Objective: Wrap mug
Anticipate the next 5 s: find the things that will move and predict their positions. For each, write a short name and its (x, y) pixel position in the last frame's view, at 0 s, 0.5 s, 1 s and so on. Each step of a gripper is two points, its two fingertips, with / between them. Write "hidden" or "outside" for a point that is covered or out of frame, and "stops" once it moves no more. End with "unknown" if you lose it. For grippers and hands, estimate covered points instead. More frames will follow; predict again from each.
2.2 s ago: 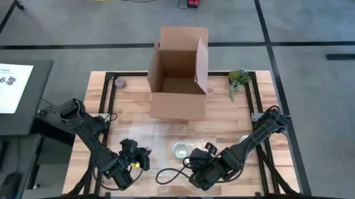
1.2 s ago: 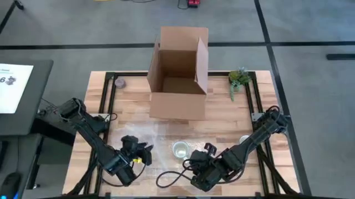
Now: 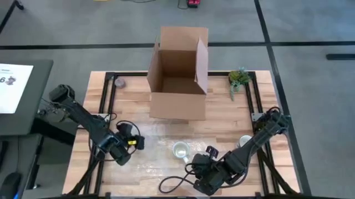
clear bubble wrap sheet: (140, 146) (161, 145) (177, 147) (183, 150) (189, 154) (193, 154) (196, 154) stops
left gripper: (141, 138)/(139, 136) (156, 164)/(154, 163) (185, 163)/(183, 161) (190, 164)/(189, 162) (196, 164)/(195, 162) (199, 163)/(197, 161) (204, 160)/(202, 158) (201, 159)/(200, 157) (182, 161)/(180, 150) (174, 167)/(171, 156) (162, 168)/(161, 156)
right gripper: (190, 164)/(194, 160) (192, 156)/(195, 151) (188, 147)/(192, 141) (201, 155)/(204, 148) (213, 162)/(217, 155) (217, 167)/(221, 159) (227, 170)/(231, 162) (216, 169)/(220, 161) (192, 161)/(196, 154) (205, 166)/(208, 159) (195, 162)/(196, 155)

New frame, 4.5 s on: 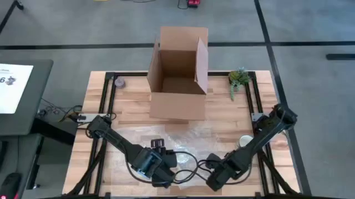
white mug: (183, 155) hidden hidden hidden hidden hidden hidden hidden (194, 155) hidden hidden
clear bubble wrap sheet: (197, 155) (197, 156) (197, 156) (197, 156) (200, 155) (199, 155) (200, 155) (204, 154) (204, 154) (203, 153) (204, 150)
left gripper: (174, 167)/(171, 156) (162, 168)/(161, 156) (150, 169)/(150, 156) (143, 169)/(143, 155) (143, 172)/(143, 158) (144, 173)/(144, 159) (144, 173)/(145, 159) (145, 174)/(146, 159) (145, 174)/(146, 159) (145, 174)/(146, 159) (146, 172)/(148, 163)
right gripper: (205, 166)/(208, 159) (195, 162)/(196, 155) (185, 158)/(185, 151) (177, 155)/(177, 148) (180, 147)/(181, 144) (177, 152)/(178, 148) (178, 150)/(178, 147) (179, 146)/(180, 143) (176, 143)/(177, 138) (183, 144)/(184, 139) (183, 147)/(184, 144)

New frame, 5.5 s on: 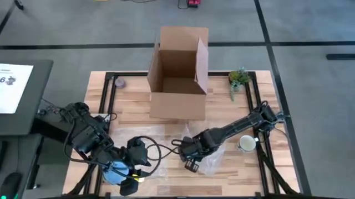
right gripper: (183, 144)/(184, 142) (184, 145)/(186, 143) (186, 147)/(187, 144) (186, 148)/(188, 146) (184, 150)/(187, 147) (187, 147)/(189, 145) (186, 149)/(188, 146) (184, 150)/(187, 148) (183, 152)/(186, 149) (185, 150)/(189, 147) (187, 148)/(191, 145)

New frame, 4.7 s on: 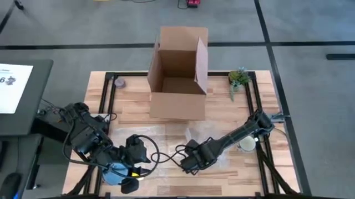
clear bubble wrap sheet: (207, 148) (206, 146) (207, 145) (206, 145) (207, 145) (204, 146) (202, 146) stops
right gripper: (187, 148)/(191, 145) (187, 149)/(191, 146) (187, 142)/(194, 137) (183, 150)/(190, 145) (190, 144)/(197, 139) (188, 143)/(196, 136) (187, 141)/(194, 134) (192, 148)/(198, 141) (193, 147)/(199, 141) (192, 146)/(198, 139) (186, 141)/(193, 134)

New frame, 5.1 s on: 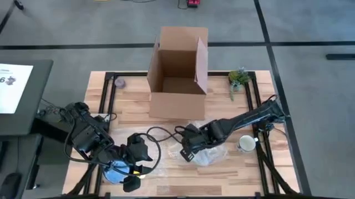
clear bubble wrap sheet: (200, 146) (200, 147) (200, 148) (200, 149) (200, 149) (199, 150) (198, 150) (197, 150) (197, 151) (196, 152) (195, 153)
right gripper: (185, 140)/(192, 133) (190, 151)/(196, 146) (188, 146)/(194, 140) (186, 142)/(192, 134) (184, 137)/(189, 128) (195, 139)/(201, 130) (197, 136)/(204, 128) (196, 139)/(203, 131) (195, 146)/(204, 138) (192, 151)/(200, 145) (194, 149)/(201, 142)

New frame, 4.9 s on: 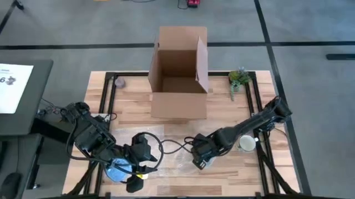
white mug: (206, 158) (206, 158) hidden hidden hidden hidden hidden hidden (202, 155) (205, 149) (206, 145)
clear bubble wrap sheet: (195, 153) (194, 153) (192, 153) (192, 153) (192, 154) (193, 154) (194, 155) (196, 155) (201, 158) (205, 151) (207, 147)
right gripper: (194, 149)/(201, 142) (193, 148)/(200, 143) (192, 151)/(198, 147) (192, 151)/(198, 147) (193, 151)/(198, 147) (198, 149)/(202, 146) (207, 145)/(211, 142) (208, 147)/(211, 144) (204, 143)/(207, 140) (202, 139)/(205, 137) (202, 138)/(205, 136)

